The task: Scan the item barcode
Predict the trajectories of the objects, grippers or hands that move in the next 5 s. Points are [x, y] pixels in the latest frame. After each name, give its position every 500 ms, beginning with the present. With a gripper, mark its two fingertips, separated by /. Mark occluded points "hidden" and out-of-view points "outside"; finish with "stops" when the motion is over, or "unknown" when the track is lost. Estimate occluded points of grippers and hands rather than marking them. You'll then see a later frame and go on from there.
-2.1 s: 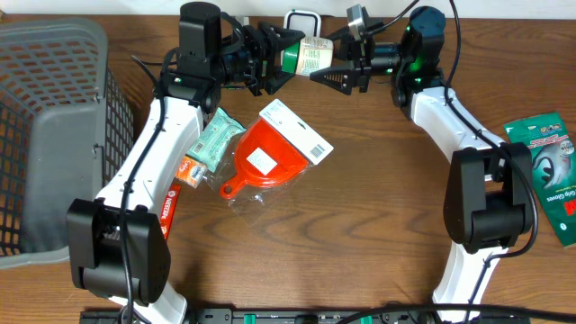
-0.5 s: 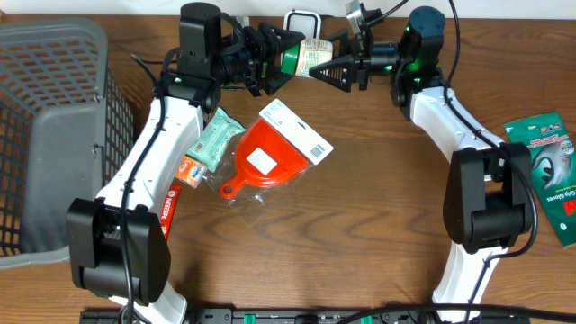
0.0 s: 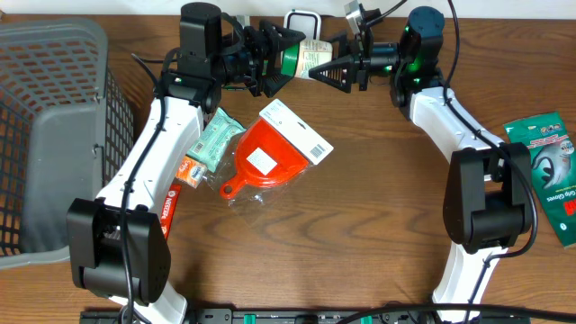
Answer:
jar with green lid: [307, 59] [307, 59] [312, 47] [309, 44] [304, 43] [299, 27] [302, 25] [305, 22] [322, 17] [366, 17] [412, 14]
robot's left gripper: [296, 67]/[304, 36] [276, 57]/[286, 27] [249, 72]/[263, 45] [242, 80]/[259, 55] [238, 84]/[255, 59] [227, 88]/[244, 62] [226, 92]/[244, 67] [226, 92]/[244, 67] [225, 91]/[245, 69] [222, 90]/[244, 70] [218, 89]/[240, 68]
robot's right gripper: [310, 72]/[308, 53] [311, 71]/[309, 54] [315, 54]/[317, 44] [314, 44]/[317, 40] [304, 46]/[310, 48] [298, 25]/[303, 30] [300, 22]/[304, 33] [309, 20]/[314, 32] [314, 23]/[315, 27] [373, 17]/[371, 22] [433, 14]/[428, 20]

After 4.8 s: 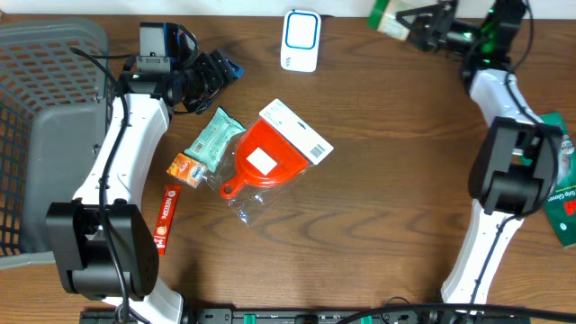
jar with green lid: [393, 17] [441, 9] [489, 19] [537, 28] [571, 41] [555, 60] [544, 60] [520, 61] [506, 75] [497, 85] [495, 90]
robot's right gripper: [402, 16]/[398, 25] [453, 8]/[449, 4] outside outside/[574, 8] outside/[570, 56] [571, 54]/[553, 70] [560, 52]/[540, 72] [533, 45]/[514, 67] [524, 55]/[505, 77] [507, 79]/[494, 101] [505, 80]/[496, 102]

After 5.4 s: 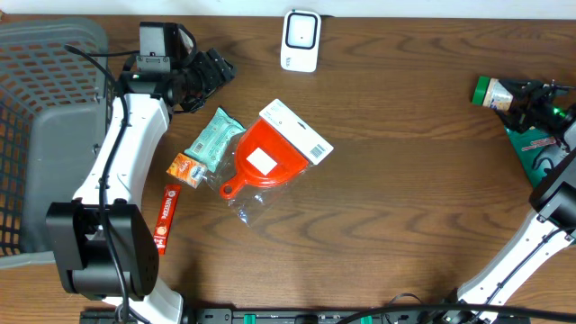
jar with green lid: [494, 94] [496, 97] [499, 105] [504, 109] stops
robot's left gripper: [211, 88]/[235, 68] [211, 88]/[234, 68] [210, 88]/[234, 68] [210, 87]/[233, 68] [210, 88]/[233, 68] [210, 87]/[234, 68] [209, 82]/[234, 65] [184, 53]/[217, 43] [116, 56]/[165, 51] [97, 119]/[148, 112] [96, 129]/[146, 121]
robot's right gripper: [502, 83]/[495, 103] [501, 87]/[498, 107] [502, 92]/[502, 113] [509, 89]/[514, 121] [521, 89]/[525, 120] [535, 84]/[548, 115] [501, 55]/[524, 79] [435, 35]/[477, 42] [364, 56]/[407, 52] [357, 91]/[402, 81] [359, 126]/[411, 113]

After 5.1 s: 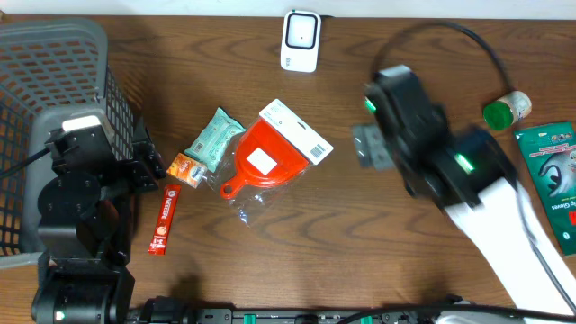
robot's left gripper: [96, 128]/[146, 120] [98, 127]/[148, 119] [112, 140]/[158, 132] [110, 138]/[156, 129] [120, 134]/[162, 125] [100, 142]/[140, 127] [120, 142]/[157, 129] [152, 144]/[186, 135] [179, 141]/[212, 136] stops
robot's right gripper: [372, 136]/[426, 124] [386, 168]/[442, 166] [318, 170]/[361, 167] [298, 176]/[336, 185] [294, 179]/[329, 196] [272, 184]/[306, 197] [274, 175]/[301, 186] [275, 174]/[301, 184] [279, 177]/[294, 184] [291, 178]/[291, 178] [287, 175]/[287, 175]

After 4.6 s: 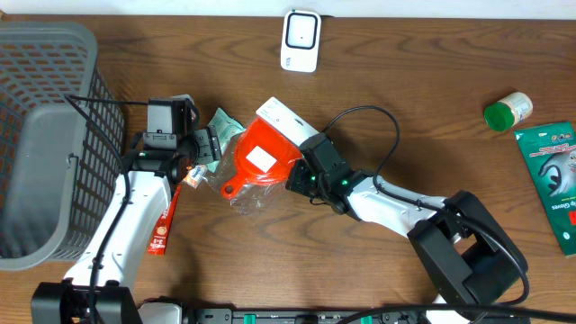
red dustpan in clear bag: [267, 155] [267, 155] [267, 155] [267, 155] [268, 155] [270, 155] [275, 154] [275, 154] [275, 154] [276, 155] [284, 163]
robot's left gripper: [182, 143]/[215, 139] [182, 143]/[215, 139] [198, 150]/[229, 147] [218, 164]/[248, 164] [218, 163]/[243, 163] [241, 163]/[264, 166] [238, 157]/[263, 159] [239, 136]/[251, 136] [250, 122]/[251, 122] [243, 133]/[244, 133] [260, 141]/[261, 142]
robot's right gripper: [291, 178]/[291, 178] [288, 175]/[288, 175] [298, 185]/[298, 185] [302, 189]/[302, 189] [303, 190]/[303, 190] [309, 186]/[309, 186] [309, 186]/[309, 186] [309, 186]/[309, 186] [308, 187]/[308, 187] [308, 189]/[308, 189] [306, 183]/[306, 183]

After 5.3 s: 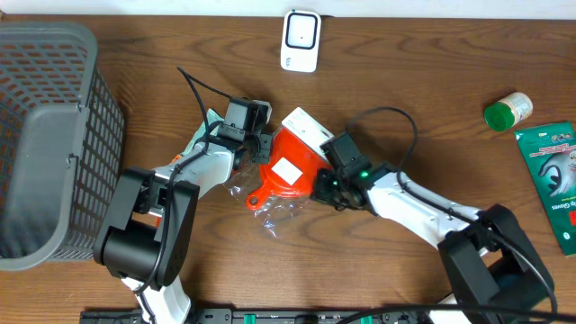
red dustpan in clear bag: [289, 168] [289, 168] [289, 168] [290, 163] [293, 148] [296, 149] [299, 152] [300, 153] [302, 151] [305, 148] [308, 146]
robot's left gripper: [263, 143]/[265, 144] [264, 143]/[265, 144] [263, 144]/[265, 145] [262, 148]/[263, 148] [261, 148]/[262, 148] [262, 149]/[264, 149] [266, 151]/[268, 152] [267, 151]/[268, 152] [267, 151]/[268, 152] [267, 151]/[268, 152] [260, 150]/[276, 155]
robot's right gripper: [319, 194]/[319, 194] [335, 199]/[335, 199] [330, 196]/[330, 196] [316, 188]/[316, 188] [305, 176]/[311, 178] [304, 177]/[311, 179] [305, 174]/[328, 184] [314, 178]/[319, 180] [317, 179]/[317, 179] [324, 166]/[324, 166] [327, 166]/[327, 166]

